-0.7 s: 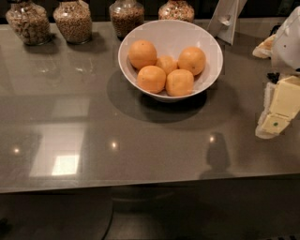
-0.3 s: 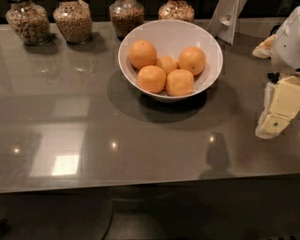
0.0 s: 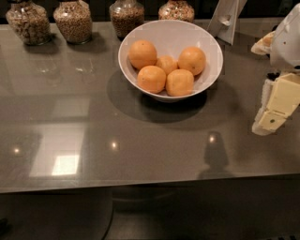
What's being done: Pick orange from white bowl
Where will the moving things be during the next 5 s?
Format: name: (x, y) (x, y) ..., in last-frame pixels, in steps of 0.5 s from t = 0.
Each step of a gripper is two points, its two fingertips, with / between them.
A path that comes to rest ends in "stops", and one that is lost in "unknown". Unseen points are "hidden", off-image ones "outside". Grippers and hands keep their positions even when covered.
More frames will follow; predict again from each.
robot gripper with cream fingers: (256, 131)/(252, 50) (232, 113)/(236, 37) (206, 93)/(216, 28) (177, 76)/(194, 22) (153, 68)/(175, 24) (149, 68)/(171, 25) (143, 66)/(163, 29) (137, 63)/(152, 34) (132, 64)/(147, 37) (130, 66)/(145, 39) (132, 67)/(145, 41)

